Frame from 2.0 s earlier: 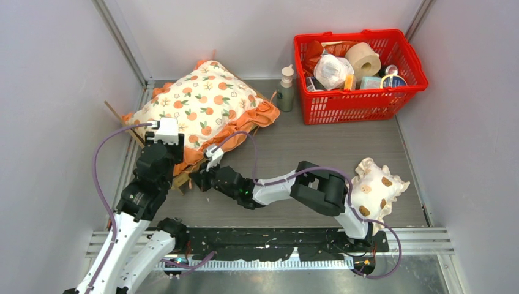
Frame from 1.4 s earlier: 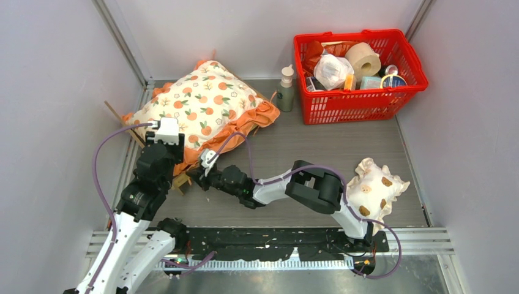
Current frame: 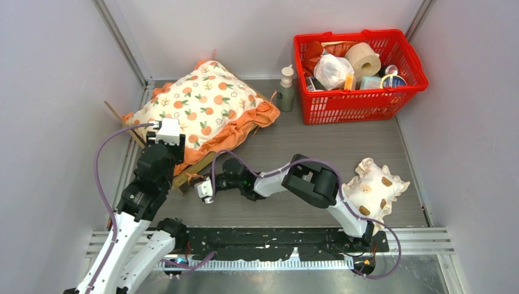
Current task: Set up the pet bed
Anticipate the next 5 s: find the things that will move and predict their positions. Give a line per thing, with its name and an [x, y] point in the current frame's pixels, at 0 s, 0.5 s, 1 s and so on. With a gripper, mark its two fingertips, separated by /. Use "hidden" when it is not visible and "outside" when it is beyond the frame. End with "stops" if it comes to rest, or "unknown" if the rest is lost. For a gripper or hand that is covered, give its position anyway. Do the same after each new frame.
robot's left gripper: [161, 139]/[177, 140] [161, 139]/[177, 140] [162, 139]/[177, 140] [161, 139]/[177, 141] [161, 139]/[177, 140] [162, 139]/[177, 140] [172, 152]/[183, 153] [187, 167]/[195, 167] [186, 166]/[193, 166] [187, 166]/[192, 166] [189, 166]/[189, 166]
robot's right gripper: [190, 184]/[190, 184] [183, 175]/[182, 174] [182, 174]/[182, 173] [186, 179]/[185, 179] [188, 181]/[188, 181] [184, 177]/[184, 176] stops

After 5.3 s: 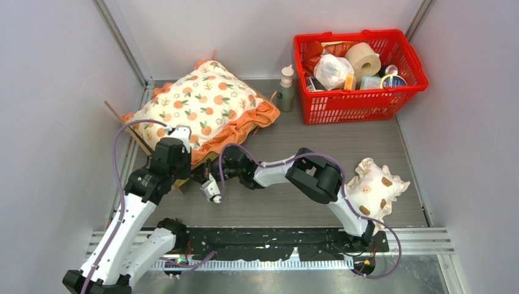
robot's right gripper: [187, 176]/[186, 176] [189, 176]/[189, 175] [194, 175]/[193, 175] [197, 176]/[195, 172] [197, 176]/[195, 170] [196, 179]/[196, 172] [203, 181]/[207, 173] [203, 180]/[207, 172] [196, 183]/[200, 173] [194, 183]/[197, 174] [195, 178]/[195, 178]

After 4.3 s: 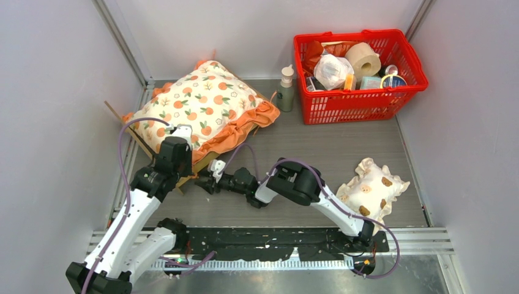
robot's left gripper: [186, 163]/[186, 163] [187, 164]/[187, 164] [180, 159]/[180, 159] [173, 158]/[174, 158] [179, 167]/[188, 169] [187, 175]/[193, 183] [181, 172]/[186, 180] [181, 177]/[185, 183] [179, 178]/[179, 178] [180, 175]/[180, 175] [178, 172]/[178, 172]
robot's right gripper: [195, 183]/[198, 174] [193, 178]/[193, 178] [200, 180]/[200, 180] [209, 178]/[209, 178] [210, 179]/[210, 179] [209, 177]/[209, 177] [210, 175]/[210, 175] [210, 175]/[210, 175] [216, 172]/[216, 172] [224, 167]/[225, 167] [222, 167]/[223, 167]

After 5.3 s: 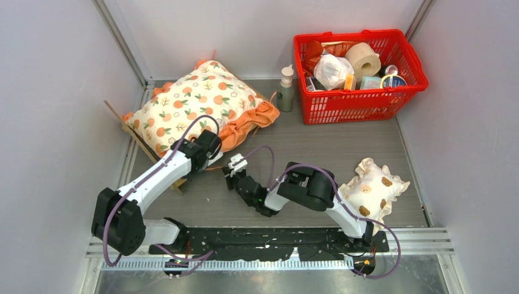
orange-print ruffled cushion: [202, 116] [202, 116] [202, 116] [202, 116] [202, 116] [202, 116] [202, 116] [202, 117] [203, 118] [231, 134] [232, 135]
wooden pet bed frame: [194, 128] [194, 128] [194, 128] [194, 128] [194, 128] [194, 128] [194, 128] [194, 128] [195, 129] [220, 139] [223, 137]
green bottle with white cap: [285, 90] [285, 90] [285, 90] [285, 90] [285, 90] [285, 90] [285, 90] [285, 90] [285, 90] [287, 90] [294, 97]
robot's left gripper: [178, 173]/[178, 173] [177, 172]/[177, 172] [177, 167]/[181, 171] [169, 150]/[179, 156] [174, 148]/[178, 150] [173, 155]/[186, 158] [112, 153]/[141, 145] [133, 149]/[154, 146] [144, 152]/[154, 152] [149, 149]/[160, 152] [145, 138]/[158, 145]
robot's right gripper: [225, 167]/[225, 166] [224, 164]/[225, 164] [227, 168]/[234, 164] [235, 164]/[243, 159] [245, 154]/[254, 149] [254, 159]/[266, 153] [257, 159]/[273, 152] [255, 162]/[271, 152] [268, 147]/[285, 138] [282, 126]/[301, 120] [285, 134]/[303, 128]

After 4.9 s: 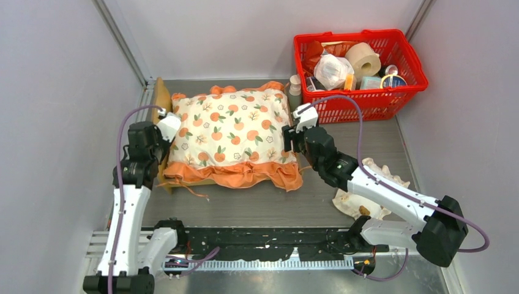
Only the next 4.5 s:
orange-print ruffled cushion: [233, 136] [230, 135] [230, 135] [225, 136] [218, 137] [215, 138] [217, 134] [215, 126] [209, 125] [206, 130]
wooden pet bed frame: [224, 137] [221, 135] [221, 135] [216, 135] [211, 134] [208, 134] [210, 128] [209, 118] [200, 117] [191, 122]
robot's left gripper: [148, 144]/[158, 148] [118, 115]/[150, 111] [154, 157]/[163, 154] [146, 149]/[152, 147] [151, 104]/[156, 103] [118, 115]/[139, 111] [128, 157]/[135, 155] [134, 122]/[139, 121] [121, 90]/[140, 85] [209, 115]/[222, 120]
robot's right gripper: [285, 133]/[302, 127] [292, 142]/[308, 139] [294, 147]/[310, 145] [303, 142]/[320, 141] [294, 147]/[309, 144] [288, 155]/[303, 151] [286, 155]/[300, 151] [272, 166]/[285, 161] [228, 185]/[239, 175] [256, 162]/[271, 152]

